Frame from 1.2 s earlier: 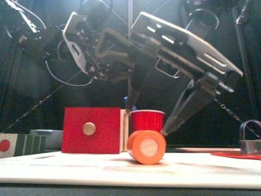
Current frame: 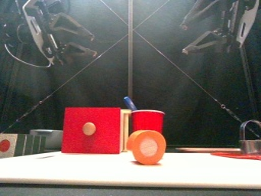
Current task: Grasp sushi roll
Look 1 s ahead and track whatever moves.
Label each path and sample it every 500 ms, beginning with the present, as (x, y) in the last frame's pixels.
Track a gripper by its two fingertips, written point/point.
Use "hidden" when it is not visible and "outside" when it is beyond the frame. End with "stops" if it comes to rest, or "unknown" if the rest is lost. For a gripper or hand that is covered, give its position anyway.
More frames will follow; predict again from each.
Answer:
left gripper: (93, 38)/(96, 55) (103, 50)/(103, 64) (95, 78)/(92, 85)
right gripper: (182, 27)/(184, 52) (185, 44)/(186, 65) (189, 60)/(191, 78)

